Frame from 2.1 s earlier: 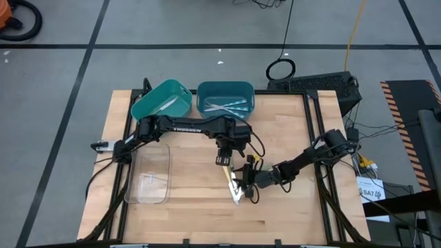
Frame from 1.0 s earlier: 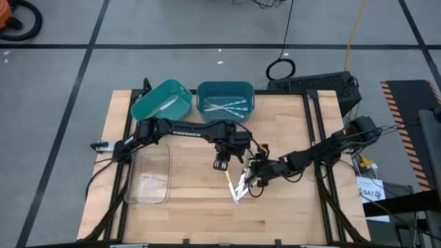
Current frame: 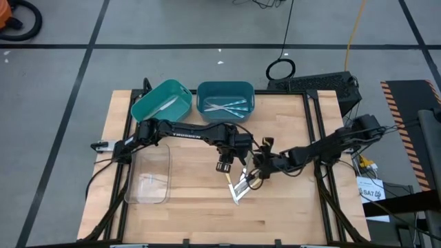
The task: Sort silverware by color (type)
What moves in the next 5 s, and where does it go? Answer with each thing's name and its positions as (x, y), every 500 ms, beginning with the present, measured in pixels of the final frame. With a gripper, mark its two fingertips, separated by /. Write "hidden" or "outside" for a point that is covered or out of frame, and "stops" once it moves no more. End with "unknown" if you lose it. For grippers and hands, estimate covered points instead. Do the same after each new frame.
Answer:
yellow-handled knife: (249, 176) (247, 174) (251, 172) (254, 172) (254, 172) (254, 172) (257, 171) (259, 170) (260, 169) (263, 166) (263, 166)
yellow-handled knife: (251, 185) (247, 182) (250, 183) (253, 184) (253, 184) (253, 184) (256, 184) (260, 183) (260, 182) (262, 178) (262, 178)
green-handled knife: (245, 167) (239, 169) (236, 170) (236, 170) (236, 170) (236, 170) (237, 164) (239, 156) stops
green-handled knife: (252, 179) (250, 176) (254, 175) (258, 174) (258, 174) (258, 174) (260, 173) (262, 171) (262, 170) (263, 168) (264, 165)
robot's right gripper: (252, 157)/(253, 150) (238, 158)/(239, 152) (246, 170)/(246, 163) (256, 178)/(255, 171) (258, 182)/(256, 175) (257, 182)/(255, 174) (254, 172)/(255, 165) (248, 171)/(249, 164) (248, 164)/(249, 161) (249, 160)/(249, 160) (250, 158)/(250, 158)

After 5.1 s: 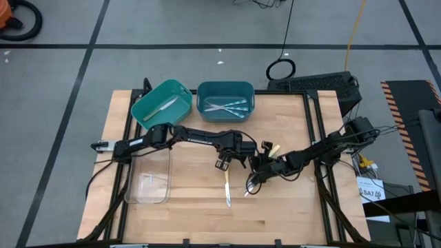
green-handled knife: (239, 154) (238, 154) (233, 150) (222, 136) (207, 111) (189, 99) (172, 106) (166, 109) (165, 111) (164, 114) (164, 115)
robot's left gripper: (229, 149)/(227, 154) (227, 152)/(226, 153) (221, 149)/(220, 150) (213, 138)/(213, 140) (198, 115)/(198, 116) (177, 100)/(178, 101) (169, 106)/(170, 107) (160, 107)/(161, 108) (158, 106)/(159, 108) (155, 103)/(161, 107) (178, 118)/(184, 123)
robot's right gripper: (250, 158)/(250, 158) (250, 160)/(250, 157) (260, 157)/(262, 150) (264, 161)/(265, 154) (264, 161)/(265, 154) (263, 160)/(264, 152) (259, 153)/(259, 146) (259, 153)/(260, 146) stops

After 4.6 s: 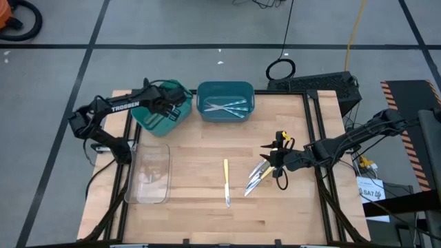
yellow-handled knife: (262, 168) (262, 168) (262, 168) (262, 168) (261, 163) (261, 158) stops
green-handled knife: (265, 161) (265, 161) (265, 161) (265, 161) (257, 164) (250, 167) (250, 168) (252, 169) (254, 168) (254, 163) (253, 160)
robot's left gripper: (157, 105)/(164, 109) (186, 123)/(192, 128) (212, 144)/(217, 152) (219, 154)/(223, 161) (220, 156)/(224, 164) (220, 158)/(223, 166) (225, 155)/(228, 163) (234, 151)/(236, 159) (235, 151)/(237, 159) (239, 155)/(240, 164) (239, 156)/(239, 164)
robot's right gripper: (260, 153)/(261, 146) (263, 156)/(263, 149) (264, 165)/(265, 158) (269, 163)/(269, 157) (260, 171)/(260, 164) (260, 174)/(260, 168) (264, 174)/(265, 168) (267, 173)/(267, 170) (267, 172)/(267, 169) (266, 168)/(267, 165) (264, 163)/(265, 160)

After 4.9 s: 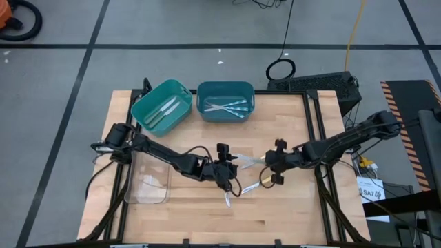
green-handled knife: (254, 160) (252, 159) (240, 153) (226, 146) hidden hidden (165, 113) stops
robot's left gripper: (238, 157)/(238, 165) (238, 150)/(238, 157) (238, 153)/(238, 153) (219, 146)/(219, 146) (189, 125)/(189, 125) (160, 110)/(160, 111) (158, 114)/(159, 114) (158, 114)/(159, 115) (165, 109)/(169, 112) (199, 121)/(202, 125) (214, 140)/(217, 144)
robot's right gripper: (265, 164)/(265, 162) (264, 163)/(264, 160) (263, 161)/(264, 156) (271, 148)/(273, 141) (276, 144)/(278, 136) (275, 144)/(277, 136) (273, 144)/(276, 136) (271, 144)/(273, 136) (271, 144)/(273, 136) (270, 153)/(271, 146) (271, 158)/(270, 148)

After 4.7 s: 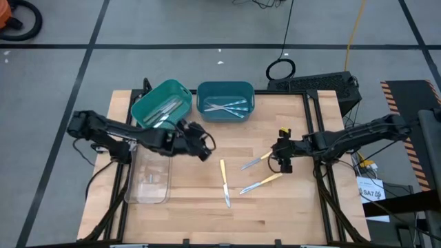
yellow-handled knife: (261, 158) (259, 158) (258, 157) (250, 157) (241, 163) (239, 172) (240, 178) (238, 179) (236, 181) (212, 166) (187, 152)
robot's left gripper: (206, 132)/(209, 135) (216, 140)/(219, 144) (218, 140)/(220, 144) (220, 142)/(223, 146) (220, 151)/(222, 155) (215, 159)/(218, 164) (221, 178)/(224, 185) (241, 173)/(245, 186) (248, 179)/(249, 183) (236, 170)/(237, 174) (192, 152)/(194, 155)
robot's right gripper: (271, 157)/(271, 148) (271, 157)/(270, 147) (272, 157)/(271, 154) (261, 155)/(260, 152) (248, 167)/(247, 164) (244, 173)/(243, 170) (242, 182)/(241, 178) (243, 184)/(242, 180) (242, 180)/(241, 176) (241, 175)/(241, 162) (242, 169)/(242, 156)

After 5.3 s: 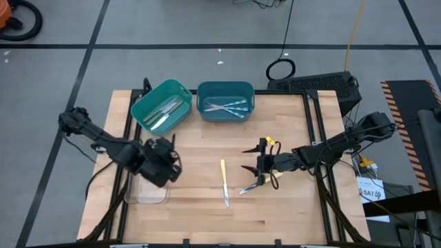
yellow-handled knife: (172, 150) (160, 163) (155, 171) (155, 175) (154, 179) stops
yellow-handled knife: (261, 183) (261, 183) (261, 183) (261, 183) (261, 183) (261, 183) (261, 183) (260, 183) (260, 180) (249, 199) (246, 200)
robot's left gripper: (177, 157)/(179, 159) (156, 170)/(158, 171) (154, 178)/(158, 180) (151, 182)/(156, 184) (162, 175)/(167, 177) (185, 166)/(188, 169) (206, 175)/(208, 180) (208, 176)/(210, 181) (208, 176)/(211, 181) (212, 177)/(214, 182) (216, 178)/(218, 183)
robot's right gripper: (241, 165)/(242, 152) (241, 165)/(242, 153) (242, 166)/(243, 153) (242, 166)/(243, 153) (245, 172)/(245, 159) (265, 182)/(263, 170) (274, 180)/(272, 171) (275, 182)/(274, 174) (275, 181)/(274, 178) (258, 198)/(257, 195) (250, 205)/(248, 201)

